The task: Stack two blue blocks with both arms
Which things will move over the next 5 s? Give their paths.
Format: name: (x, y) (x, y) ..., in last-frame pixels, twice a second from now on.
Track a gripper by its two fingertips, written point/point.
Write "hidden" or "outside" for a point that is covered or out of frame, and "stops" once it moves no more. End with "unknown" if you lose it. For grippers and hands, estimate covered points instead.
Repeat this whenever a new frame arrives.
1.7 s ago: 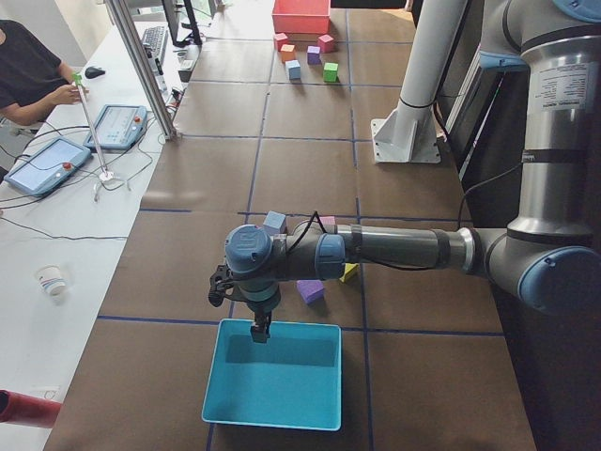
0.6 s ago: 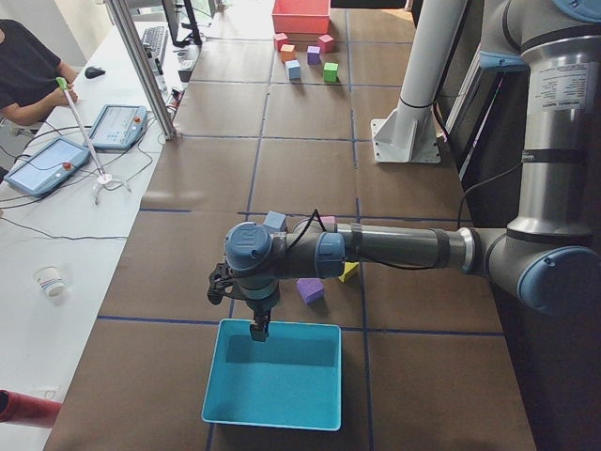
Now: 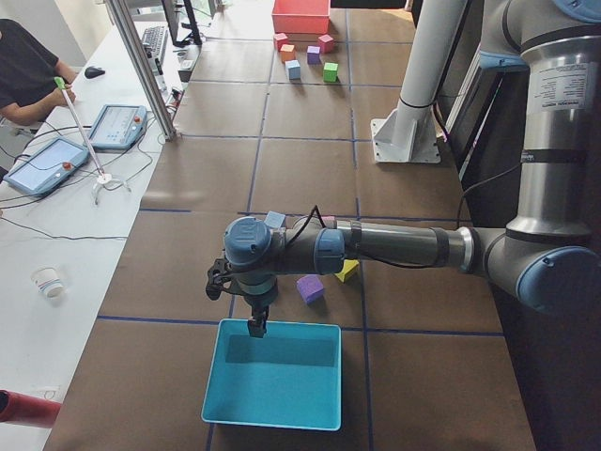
light blue block: (293, 70) (293, 70) (293, 70) (293, 70) (293, 70) (293, 70) (289, 73) (284, 76) (281, 84) (283, 114) (286, 131)
robot's left gripper: (263, 331)/(271, 296) (261, 327)/(269, 293) (261, 325)/(269, 291) (261, 323)/(269, 289) (260, 322)/(269, 288) (260, 321)/(269, 287) (260, 320)/(269, 286) (259, 317)/(268, 284) stops
robot's right gripper: outside (280, 11)/(281, 4) (286, 39)/(285, 31) (286, 59)/(284, 50) (291, 68)/(288, 59) (294, 73)/(290, 64) (294, 74)/(291, 67) (284, 68)/(283, 63) (281, 88)/(281, 82) (284, 125)/(285, 118) (285, 134)/(287, 127)

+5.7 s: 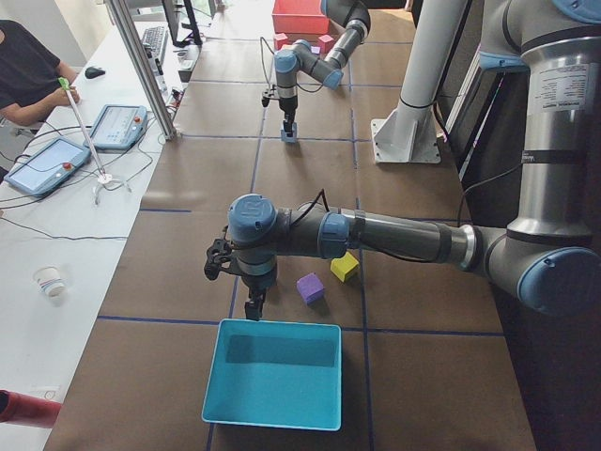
light blue block: hidden hidden hidden hidden (275, 225) (275, 225) (275, 225) (275, 225) (275, 220) (276, 192) (278, 164)
robot's left gripper: (259, 315)/(267, 281) (259, 315)/(267, 281) (256, 309)/(265, 276) (251, 252)/(266, 225) (265, 208)/(278, 185) (266, 221)/(276, 201) (269, 232)/(279, 212) (271, 233)/(281, 214) (274, 234)/(281, 219) (278, 212)/(283, 201) (274, 166)/(278, 155)
robot's right gripper: (288, 136)/(290, 128) (286, 134)/(289, 122) (283, 104)/(287, 93) (279, 62)/(283, 52) (271, 31)/(272, 21) (275, 15)/(274, 6) (281, 7)/outside (282, 6)/outside (282, 6)/outside (286, 6)/outside (293, 7)/outside

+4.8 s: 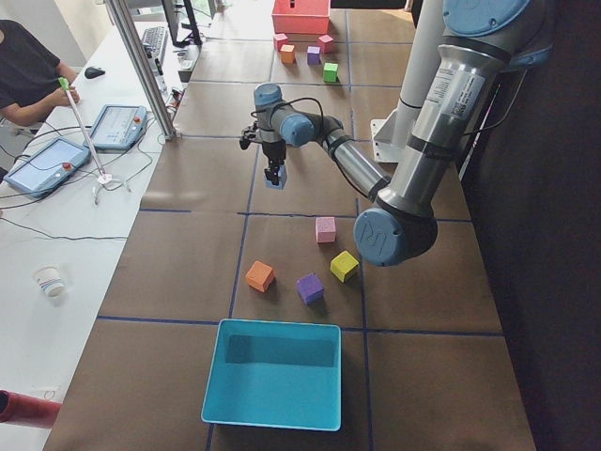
light blue block: (276, 178) (280, 149) (284, 121) (286, 115) (287, 117) stops
robot's left gripper: (276, 186)/(281, 176) (275, 145)/(278, 135) (284, 121)/(286, 112) (287, 122)/(289, 113) (290, 123)/(291, 114) (290, 125)/(291, 116) (289, 127)/(290, 118) (289, 126)/(290, 117) (288, 126)/(289, 115) (286, 126)/(287, 111) (283, 123)/(283, 108)
robot's right gripper: (291, 8)/outside (295, 6)/outside (299, 4)/outside stops

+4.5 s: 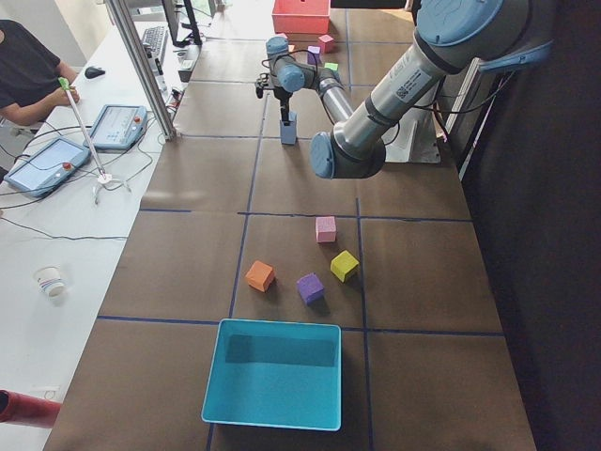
robot's left gripper: (286, 126)/(287, 111) (283, 123)/(283, 108) (281, 113)/(280, 98) (275, 135)/(280, 117) (255, 188)/(264, 167) (248, 273)/(260, 243) (254, 344)/(264, 309) (255, 353)/(263, 318) (254, 349)/(262, 313) stops

